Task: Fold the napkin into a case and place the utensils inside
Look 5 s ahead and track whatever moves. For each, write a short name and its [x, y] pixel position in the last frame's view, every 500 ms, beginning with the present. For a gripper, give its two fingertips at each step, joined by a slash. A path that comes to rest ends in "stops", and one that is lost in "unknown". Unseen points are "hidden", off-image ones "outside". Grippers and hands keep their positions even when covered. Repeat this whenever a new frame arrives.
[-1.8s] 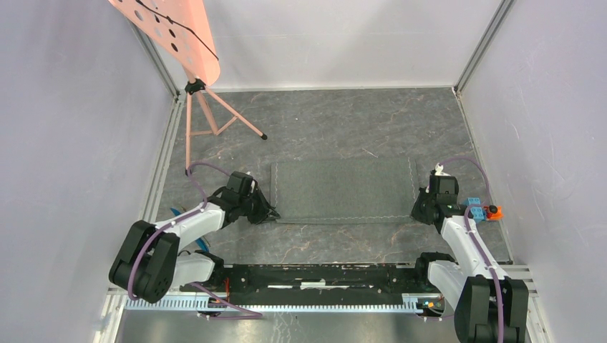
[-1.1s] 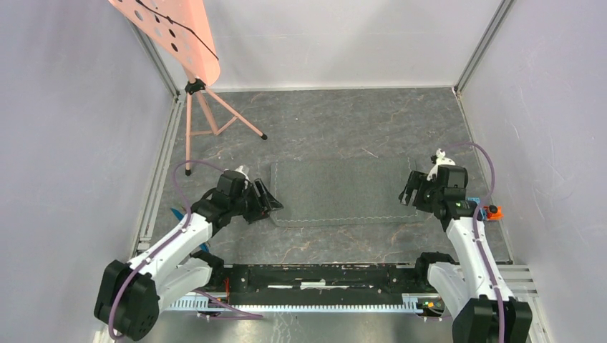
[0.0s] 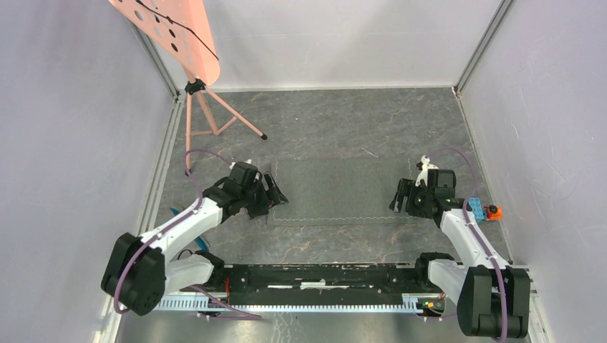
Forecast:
robot's left gripper: [269, 211]/[287, 201] [263, 207]/[283, 198] [281, 172]/[299, 161] [273, 167]/[290, 155] [280, 161]/[297, 149] [258, 166]/[276, 152] [276, 184]/[293, 175] [278, 193]/[293, 189] [278, 198]/[293, 193] stops
robot's right gripper: [390, 206]/[410, 210] [390, 198]/[412, 202] [380, 157]/[398, 163] [383, 160]/[403, 164] [383, 156]/[402, 159] [376, 163]/[398, 162] [402, 180]/[421, 181] [402, 185]/[418, 186] [404, 187]/[413, 187] [421, 185]/[421, 185] [387, 179]/[387, 179]

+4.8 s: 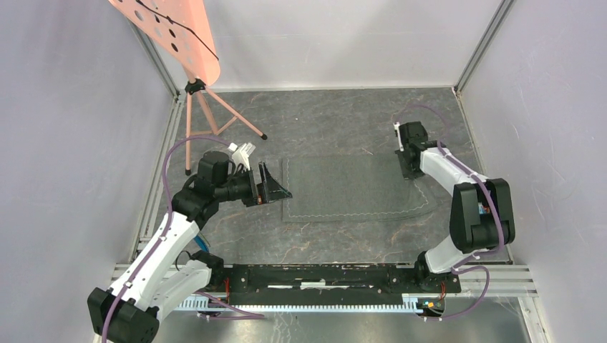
grey cloth napkin: [353, 188] [340, 188] [328, 189] [322, 190] [322, 190] [322, 190] [322, 190] [322, 190] [323, 191] [325, 190] [336, 177]
robot's left gripper: [275, 198]/[290, 195] [271, 198]/[287, 195] [265, 200]/[283, 196] [265, 200]/[282, 197] [264, 202]/[282, 198] [267, 202]/[284, 197] [270, 203]/[286, 197] [269, 202]/[286, 196] [272, 201]/[289, 194] [282, 196]/[300, 189] [286, 179]/[305, 171]
robot's right gripper: [414, 177]/[414, 177] [332, 182]/[332, 182] [313, 183]/[313, 183] [306, 182]/[306, 182] [294, 184]/[306, 180] [324, 173]/[341, 168] [325, 190]/[335, 187] [310, 197]/[317, 193] [306, 214]/[316, 206] [335, 211]/[339, 210] [342, 162]/[352, 158]

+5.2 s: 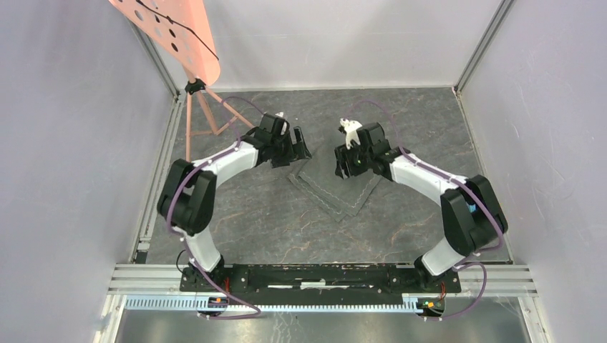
robot's left gripper: [291, 163]/[310, 157] [302, 180]/[318, 176] [300, 202]/[313, 197] [307, 206]/[315, 203] [310, 205]/[317, 202] [311, 206]/[313, 205] stops
robot's right gripper: [337, 172]/[349, 167] [352, 184]/[365, 180] [366, 193]/[380, 191] [372, 200]/[385, 200] [372, 202]/[385, 202] [372, 209]/[385, 209] [373, 209]/[381, 210] [373, 208]/[385, 213] [372, 210]/[382, 215] [373, 211]/[374, 211] [376, 211]/[376, 211]

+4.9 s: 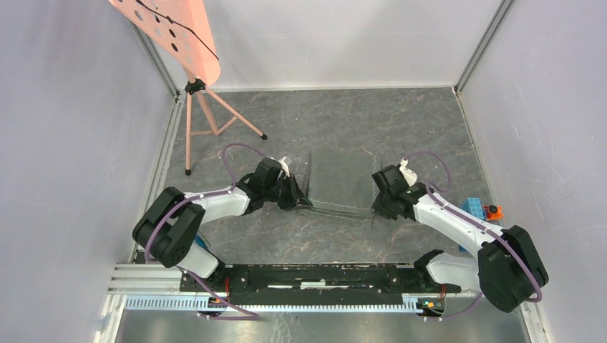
robot's left gripper: [310, 205]/[311, 204] [304, 208]/[305, 208] [301, 209]/[302, 209] [301, 210]/[304, 209] [303, 208]/[303, 208] [301, 207]/[301, 207] [294, 212]/[298, 211] [306, 203]/[307, 203] stops
robot's right gripper: [376, 211]/[376, 211] [372, 215]/[372, 215] [371, 218]/[371, 218] [370, 218]/[370, 218] [370, 219]/[370, 219] [368, 219]/[368, 219] [362, 216]/[377, 220] [314, 167]/[331, 162] [299, 178]/[309, 176] [299, 167]/[309, 167] [299, 139]/[309, 139]

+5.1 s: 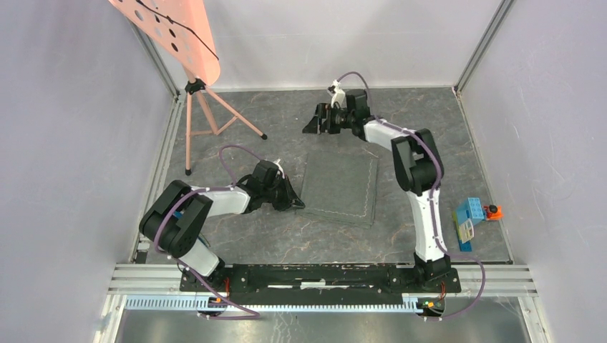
robot's left gripper: [303, 205]/[303, 205] [295, 200]/[306, 197] [297, 212]/[304, 211] [304, 233]/[309, 232] [309, 187]/[322, 183] [310, 190]/[322, 187] [309, 192]/[320, 189] [307, 200]/[318, 197] [322, 220]/[330, 219] [322, 219]/[331, 218] [324, 215]/[333, 214]
robot's right gripper: [304, 131]/[317, 130] [343, 193]/[351, 189] [352, 219]/[358, 218] [358, 201]/[374, 196] [331, 163]/[342, 163] [345, 155]/[354, 157] [363, 142]/[377, 145] [375, 187]/[385, 187] [382, 203]/[388, 205] [380, 206]/[385, 208] [380, 208]/[383, 208]

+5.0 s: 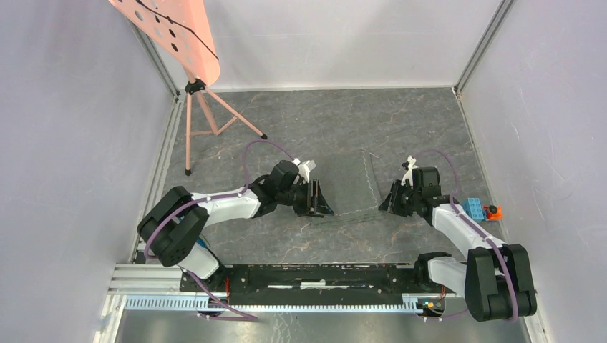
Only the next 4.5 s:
robot's left gripper: [324, 215]/[333, 213] [320, 219]/[327, 218] [316, 225]/[320, 224] [315, 225]/[318, 225] [299, 221]/[309, 218] [292, 220]/[304, 215] [291, 222]/[301, 218] [299, 213]/[306, 210] [319, 203]/[320, 202] [315, 213]/[315, 213]
robot's right gripper: [379, 208]/[383, 209] [374, 204]/[374, 204] [334, 177]/[334, 177] [316, 167]/[316, 167] [312, 164]/[312, 164] [311, 166]/[311, 166] [308, 163]/[308, 163] [305, 162]/[309, 162] [313, 154]/[321, 155] [331, 172]/[338, 173]

